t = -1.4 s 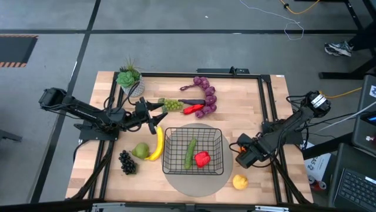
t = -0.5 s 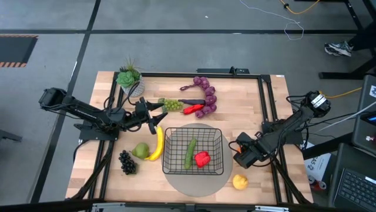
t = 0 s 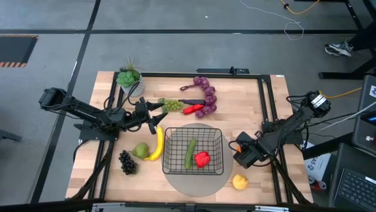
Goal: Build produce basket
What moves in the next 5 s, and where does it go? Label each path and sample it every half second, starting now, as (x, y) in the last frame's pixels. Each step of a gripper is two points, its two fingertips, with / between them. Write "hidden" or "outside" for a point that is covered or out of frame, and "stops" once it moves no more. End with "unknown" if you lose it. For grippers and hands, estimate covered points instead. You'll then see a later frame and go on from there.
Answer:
orange cluster: (242, 151) (238, 136) (234, 121) (230, 114) (221, 122) (207, 127) (201, 120) (202, 107) (201, 118) (200, 130) (201, 133)
robot's right gripper: (244, 147)/(244, 147) (242, 135)/(242, 135) (235, 116)/(235, 116) (233, 113)/(233, 113) (224, 125)/(224, 125) (211, 127)/(211, 127) (206, 120)/(206, 120) (207, 103)/(207, 102) (205, 118)/(205, 118) (205, 130)/(205, 130) (205, 131)/(205, 131)

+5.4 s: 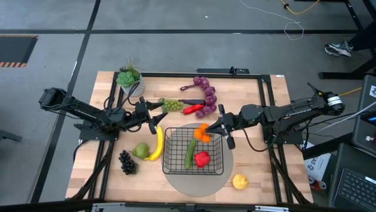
orange cluster: (201, 133) (202, 134) (203, 134) (203, 134) (203, 137) (202, 143) stops
robot's right gripper: (206, 132)/(205, 130) (206, 132)/(205, 130) (206, 132)/(205, 130) (206, 132)/(205, 130) (205, 131)/(205, 129) (205, 131)/(205, 129) (224, 138)/(223, 136) (248, 159)/(248, 157) (251, 164)/(251, 162) (246, 163)/(246, 161) (248, 168)/(249, 163)

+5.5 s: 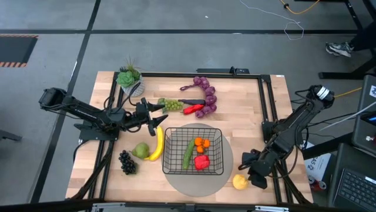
yellow pear: (240, 182) (240, 182) (240, 182) (241, 182) (240, 181) (240, 181) (219, 159) (201, 148) (189, 144) (182, 143) (177, 145)
robot's right gripper: (248, 180)/(248, 174) (246, 181)/(246, 176) (245, 181)/(245, 176) (245, 179)/(245, 178) (242, 176)/(242, 176) (243, 177)/(243, 177) (228, 164)/(228, 164) (211, 148)/(211, 148) (194, 142)/(194, 142) (191, 142)/(190, 137) (195, 141)/(193, 133)

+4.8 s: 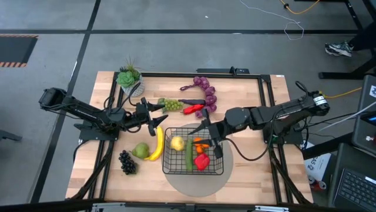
robot's left gripper: (165, 106)/(168, 115) (165, 106)/(168, 115) (165, 105)/(168, 114) (166, 123)/(168, 131) (154, 119)/(154, 129) (147, 135)/(145, 145) (152, 146)/(152, 156) (154, 149)/(155, 158) (154, 151)/(155, 161) (158, 154)/(158, 164) (157, 155)/(158, 161)
robot's right gripper: (191, 143)/(188, 135) (215, 132)/(214, 124) (237, 137)/(237, 130) (241, 145)/(241, 137) stops

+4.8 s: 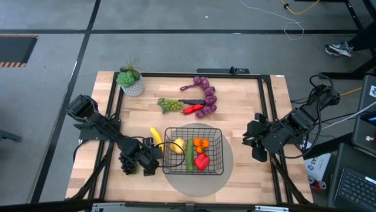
yellow banana: (157, 145) (156, 139) (154, 134) (151, 125) (157, 98) (176, 117) (181, 128) (186, 138) (188, 141) (196, 150) (196, 153)
robot's left gripper: (157, 154)/(158, 163) (157, 158)/(157, 159) (153, 154)/(153, 154) (149, 141)/(149, 141) (162, 117)/(162, 117) (176, 136)/(176, 137) (181, 151)/(181, 151) (179, 156)/(179, 157) (179, 156)/(178, 158) (179, 154)/(179, 158) (180, 149)/(179, 154)

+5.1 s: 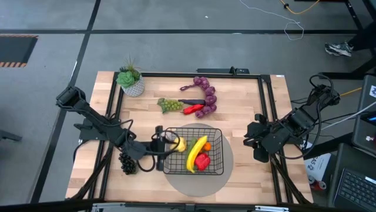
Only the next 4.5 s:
black grape bunch: (128, 163) hidden hidden (128, 163) (128, 163) (128, 163) (128, 163) (129, 158) (133, 145) (148, 124)
robot's left gripper: (179, 144)/(179, 150) (162, 140)/(164, 145) (148, 155)/(149, 160) (124, 167)/(128, 169) (127, 167)/(130, 170) (129, 169)/(132, 172) (130, 169)/(132, 171) (128, 168)/(128, 168) (134, 143)/(134, 143) (149, 124)/(149, 124)

